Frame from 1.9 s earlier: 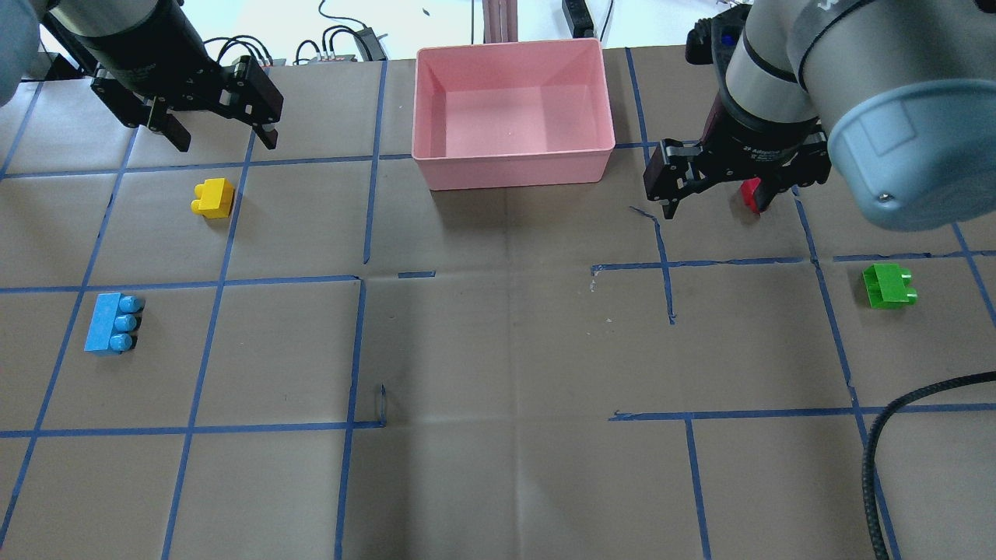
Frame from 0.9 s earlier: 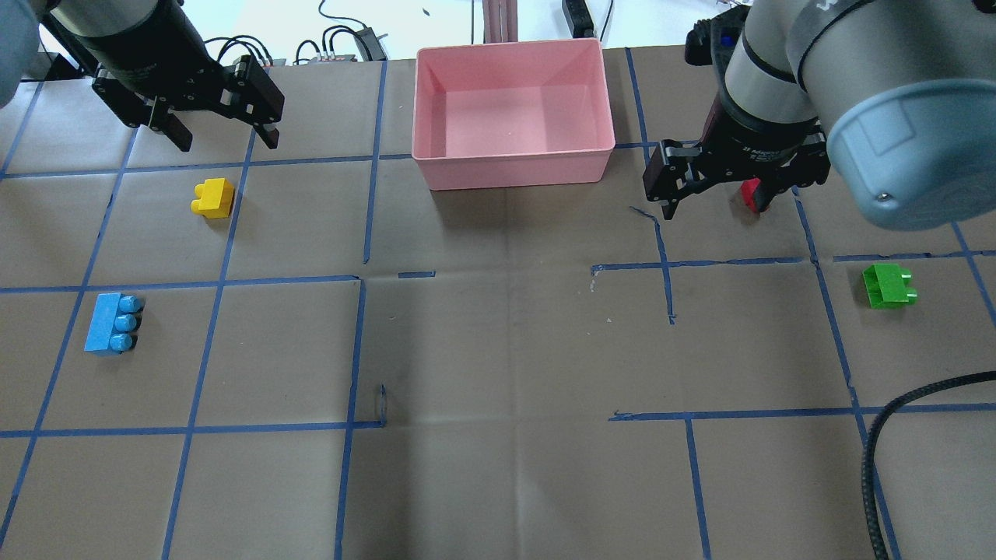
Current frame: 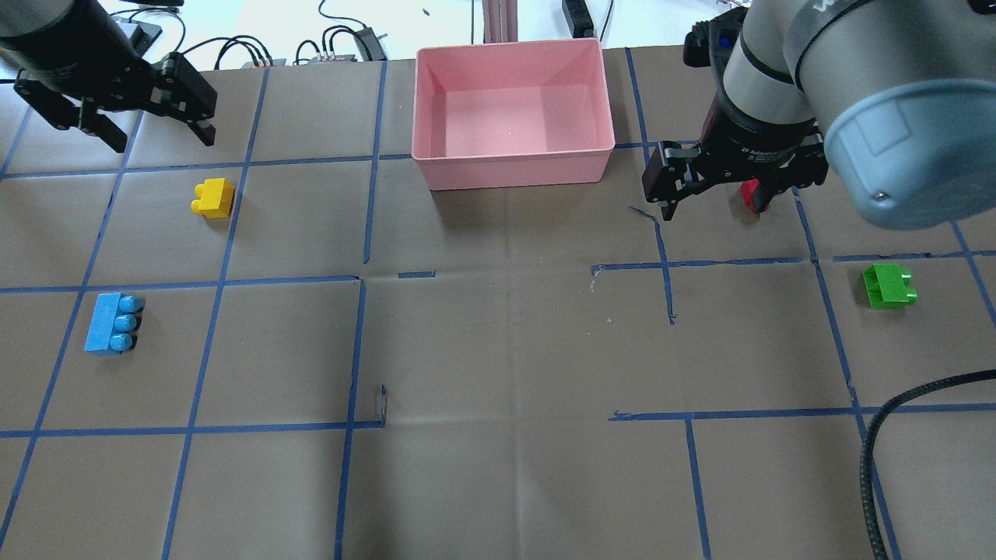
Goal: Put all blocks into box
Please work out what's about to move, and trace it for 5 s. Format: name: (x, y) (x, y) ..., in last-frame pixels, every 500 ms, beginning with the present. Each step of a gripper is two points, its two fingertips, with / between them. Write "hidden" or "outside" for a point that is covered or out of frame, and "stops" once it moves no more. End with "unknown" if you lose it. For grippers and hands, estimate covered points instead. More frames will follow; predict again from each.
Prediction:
blue block: (114, 322) (114, 322) (114, 322) (114, 322) (114, 322) (114, 322) (114, 322) (113, 323) (112, 324) (103, 319) (71, 277)
robot's left gripper: (124, 148)/(204, 141) outside/(40, 191) outside/(18, 237) (9, 270)/(69, 262) (61, 293)/(114, 283) (88, 307)/(141, 298) (97, 316)/(149, 308) (97, 317)/(145, 311) (103, 317)/(137, 312) (103, 317)/(137, 312) (59, 273)/(95, 268)
robot's right gripper: (669, 214)/(751, 207) (670, 216)/(753, 209) (679, 212)/(760, 200) (763, 197)/(843, 182) (863, 178)/(939, 161) (889, 190)/(955, 177) (888, 228)/(951, 221) (885, 258)/(947, 255) (881, 272)/(941, 271) (877, 277)/(934, 275) (871, 282)/(927, 280)

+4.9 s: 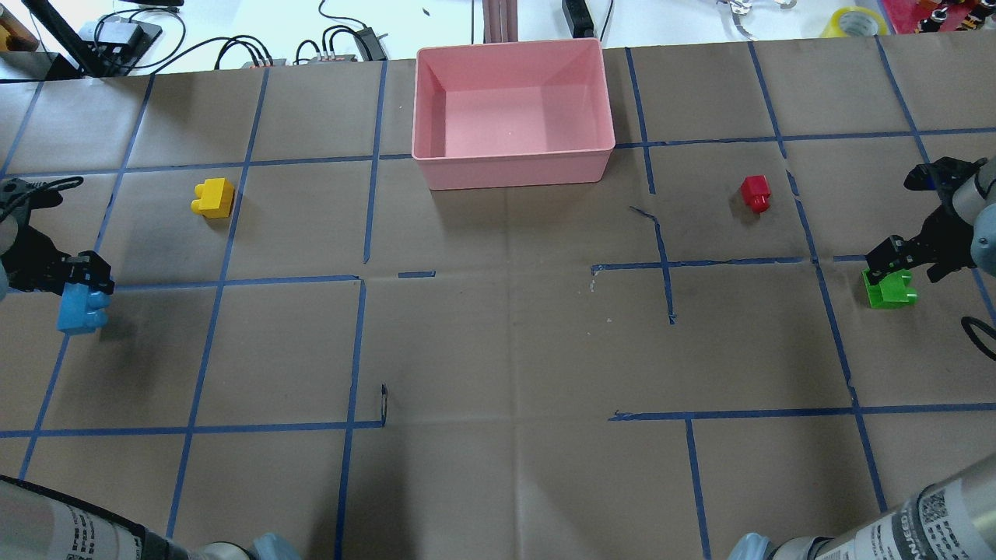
blue block: (84, 305) (35, 199) (175, 144) (323, 91) (425, 98) (456, 97) (466, 120) (468, 128) stops
green block: (889, 285) (889, 285) (889, 285) (889, 285) (891, 276) (907, 232) (914, 188) (904, 135) (833, 87) (686, 75) (561, 69)
robot's left gripper: (76, 291)/(112, 287) (33, 190)/(72, 188) (140, 101)/(179, 100) (303, 75)/(341, 69) (414, 90)/(450, 81) (442, 91)/(475, 83) (438, 77)/(479, 67) (405, 58)/(456, 43) (291, 49)/(344, 34) (176, 83)/(229, 78) (151, 130)/(200, 128)
robot's right gripper: (873, 280)/(929, 278) (867, 288)/(923, 286) (864, 291)/(919, 289) (871, 292)/(908, 291) (873, 281)/(910, 280) (887, 237)/(926, 236) (893, 194)/(933, 189) (883, 144)/(924, 132) (804, 96)/(850, 88) (645, 78)/(688, 80) (541, 71)/(578, 78)

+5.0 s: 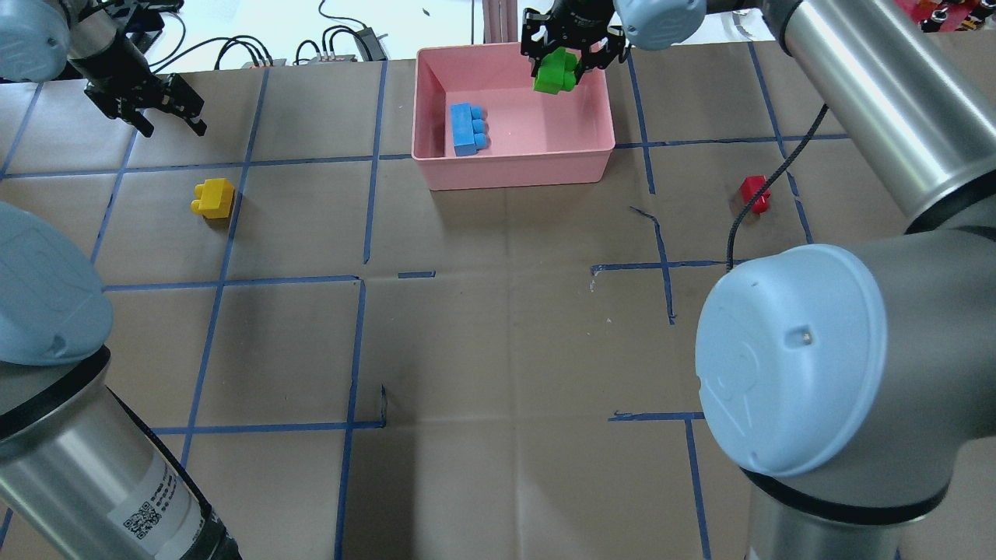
green block: (556, 70) (532, 82) (532, 117) (532, 132) stops
yellow block: (213, 198) (213, 198) (213, 198) (213, 198) (213, 198) (213, 198) (213, 198) (209, 191) (187, 146) (289, 121) (391, 95)
red block: (755, 193) (755, 193) (755, 193) (755, 193) (755, 193) (755, 193) (755, 193) (755, 193) (756, 193) (765, 176) (773, 158)
robot's left gripper: (154, 134)/(202, 132) (177, 168)/(223, 168) (188, 190)/(234, 189) (185, 199)/(232, 197) (185, 197)/(231, 195) (188, 195)/(230, 193) (198, 197)/(229, 195) (195, 190)/(225, 188) (175, 146)/(207, 144) (246, 93)/(281, 88) (377, 80)/(411, 69)
robot's right gripper: (537, 73)/(574, 79) (513, 86)/(548, 93) (513, 79)/(565, 87) (617, 68)/(675, 60) (725, 111)/(783, 99) (739, 174)/(791, 165) (732, 200)/(781, 194) (738, 202)/(785, 197) (742, 198)/(781, 194) (750, 195)/(769, 193) (757, 171)/(777, 168)

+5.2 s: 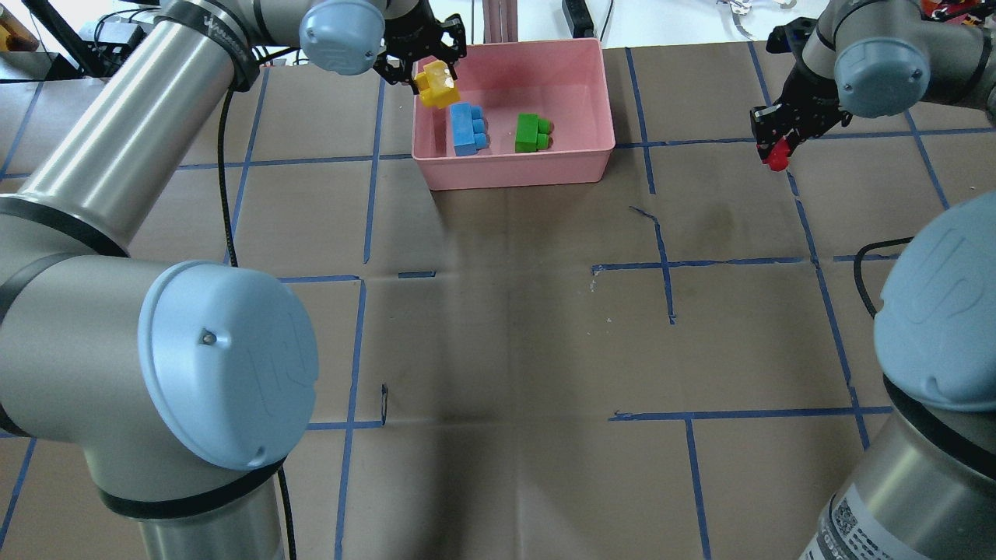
yellow block: (436, 84) (457, 115) (503, 132) (509, 138) stops
red block: (777, 151) (750, 106) (659, 81) (561, 70) (508, 84) (484, 116) (479, 123) stops
robot's left gripper: (416, 86)/(449, 72) (436, 89)/(479, 70) (400, 71)/(452, 51) (305, 76)/(367, 63) (245, 129)/(318, 126) (225, 143)/(303, 141) stops
robot's right gripper: (763, 156)/(783, 153) (740, 112)/(760, 111) (650, 81)/(670, 84) (537, 72)/(556, 80) (495, 63)/(520, 75) (489, 60)/(538, 81) (548, 87)/(604, 90) (589, 102)/(654, 97) (618, 181)/(690, 173) (645, 227)/(719, 216) (652, 199)/(730, 188)

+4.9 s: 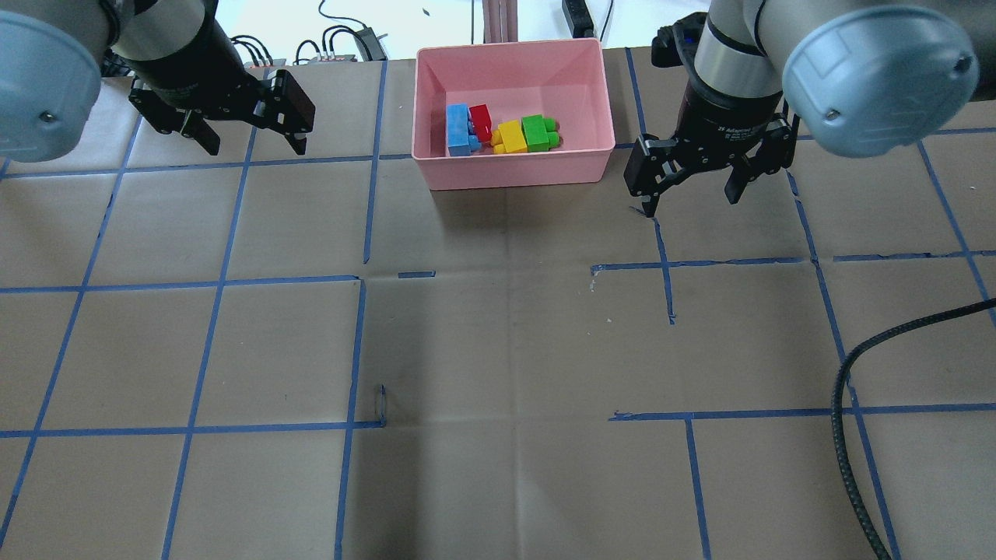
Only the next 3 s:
robot's right gripper: (650, 211)/(726, 199) (656, 191)/(735, 179) (659, 224)/(739, 212) stops

